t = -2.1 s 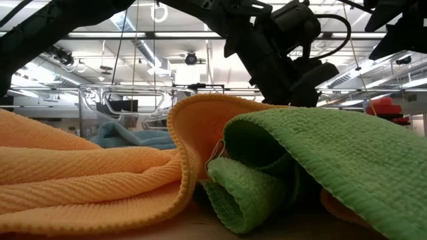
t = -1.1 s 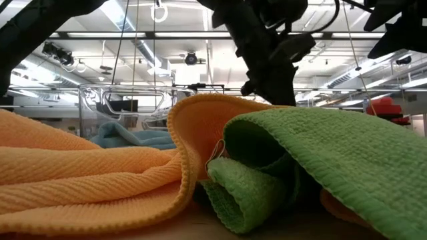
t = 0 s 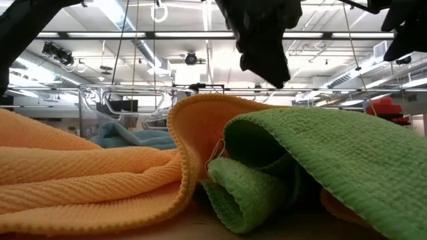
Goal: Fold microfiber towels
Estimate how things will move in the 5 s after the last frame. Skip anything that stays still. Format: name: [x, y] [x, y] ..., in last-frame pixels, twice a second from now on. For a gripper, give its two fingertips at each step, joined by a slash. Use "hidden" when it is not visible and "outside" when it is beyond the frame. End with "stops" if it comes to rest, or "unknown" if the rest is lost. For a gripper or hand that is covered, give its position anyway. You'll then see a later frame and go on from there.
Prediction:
robot's left gripper: [281, 88]/[287, 80] [283, 84]/[288, 76] [271, 87]/[273, 80] [262, 84]/[259, 77] [252, 73]/[251, 68] [252, 74]/[250, 69] [255, 76]/[246, 68] [269, 72]/[254, 64] [288, 106]/[272, 106] [297, 116]/[281, 121] [298, 128]/[280, 135]
robot's right gripper: [385, 33]/[387, 61] [394, 38]/[395, 65] [370, 46]/[386, 72] [371, 44]/[390, 76] [352, 16]/[362, 40] [378, 50]/[382, 66] [366, 69]/[372, 81] [366, 61]/[365, 68] outside/[425, 67] outside outside

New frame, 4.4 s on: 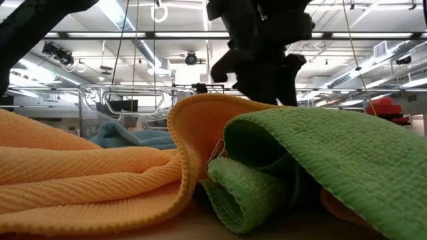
pink microfiber towel: hidden hidden hidden [312, 133] [314, 126] [316, 119] [318, 112] stops
green microfiber towel: [323, 167] [325, 169] [327, 171] stops
robot's left gripper: [297, 112]/[281, 117] [299, 119]/[281, 124] [295, 131]/[280, 140] [292, 123]/[285, 128] [289, 116]/[286, 117] [286, 115]/[286, 115] [278, 94]/[278, 93] stops
robot's right gripper: outside outside outside outside outside [415, 42]/[409, 61] [379, 57]/[377, 77] [335, 65]/[340, 81] [327, 63]/[337, 84] [320, 62]/[332, 85] [291, 46]/[306, 71]

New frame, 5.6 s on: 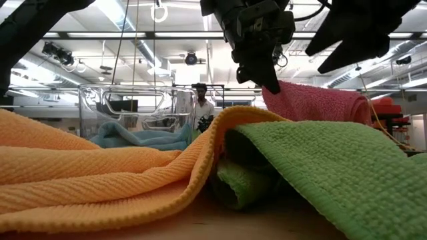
pink microfiber towel: [317, 112] [317, 112] [318, 112] [322, 110] [320, 107] [316, 105] [313, 104] [310, 105] [313, 108] [325, 115] [334, 125]
robot's left gripper: [277, 92]/[277, 91] [276, 93]/[276, 92] [276, 92]/[277, 92] [276, 92]/[277, 91] [273, 86]/[273, 84] [265, 80]/[268, 63] [256, 84]/[261, 70] [254, 83]/[259, 73] [256, 78]/[257, 67] stops
robot's right gripper: [308, 56]/[320, 73] [307, 94]/[319, 100] [318, 118]/[326, 118] [337, 114]/[339, 116] [327, 99]/[327, 100] [324, 87]/[324, 89] [324, 83]/[325, 85] [328, 113]/[329, 116] [329, 98]/[331, 101] [344, 118]/[346, 121] [355, 136]/[359, 139]

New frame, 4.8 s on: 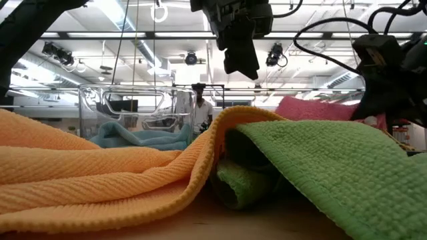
pink microfiber towel: [330, 121] [339, 131] [343, 133] [346, 135] [347, 135] [347, 135] [346, 136] [346, 136] hidden hidden [345, 138]
green microfiber towel: [329, 173] [329, 173] [329, 173] [329, 173] [329, 173] [329, 173] [329, 173] [329, 173] [329, 173] [331, 170] [340, 158]
robot's left gripper: [256, 78]/[257, 69] [256, 78]/[257, 68] [261, 73]/[262, 63] [269, 69]/[270, 60] [269, 68]/[270, 59] [269, 68]/[270, 59] [269, 68]/[270, 59] [282, 69]/[281, 63] [327, 95]/[325, 97] [334, 135]/[323, 160] [330, 127]/[326, 150]
robot's right gripper: [350, 127]/[353, 130] [357, 143]/[362, 147] [359, 145]/[380, 160] [359, 138]/[383, 156] [369, 141]/[394, 159] [370, 135]/[394, 151] [377, 135]/[401, 150] [370, 98]/[387, 120] [379, 84]/[401, 108] [378, 83]/[399, 108] [377, 80]/[397, 105]

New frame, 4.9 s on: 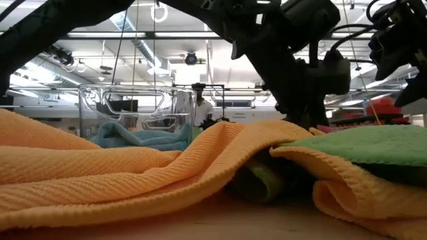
pink microfiber towel: [346, 139] [342, 135] [342, 138] [342, 139] [339, 137] [333, 127] [323, 109] [275, 76] [222, 69] [199, 70] [154, 93]
robot's left gripper: [328, 130]/[323, 154] [338, 120]/[338, 138] [338, 134]/[335, 153] [334, 140]/[331, 165] [335, 140]/[334, 162] [339, 127]/[340, 132] [320, 107]/[320, 108] [273, 76]/[274, 77] [220, 70]/[221, 71] [199, 71]/[200, 72] [153, 89]/[152, 92]
robot's right gripper: [378, 82]/[398, 107] [381, 75]/[400, 100] [381, 56]/[397, 76] [382, 58]/[399, 78] [385, 58]/[402, 78] [386, 57]/[401, 78] [388, 59]/[402, 79] [382, 63]/[394, 81] stops

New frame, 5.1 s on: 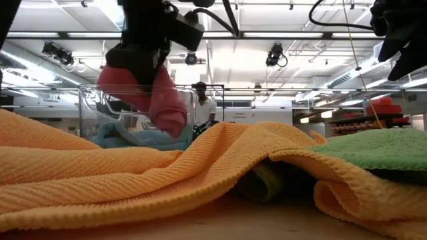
pink microfiber towel: [145, 98] [151, 98] [140, 114] [133, 99] [128, 104] [123, 109] [127, 109] [126, 109] [124, 110] [123, 111] [124, 105]
clear plastic bin: [137, 119] [137, 119] [137, 119] [130, 117] stops
robot's left gripper: [152, 92]/[150, 95] [156, 101]/[155, 103] [146, 113]/[144, 116] [156, 98]/[150, 101] [160, 84]/[155, 79] [148, 92]/[133, 81] [151, 89]/[140, 79] [152, 103]/[140, 99] [148, 115]/[135, 113] [135, 114]/[125, 114] [128, 110]/[127, 109]
robot's right gripper: [381, 63]/[392, 80] [379, 60]/[390, 79] [379, 60]/[390, 78] [376, 60]/[386, 78] [376, 60]/[386, 78] [371, 58]/[382, 76] [369, 58]/[380, 76] [368, 55]/[378, 74] stops

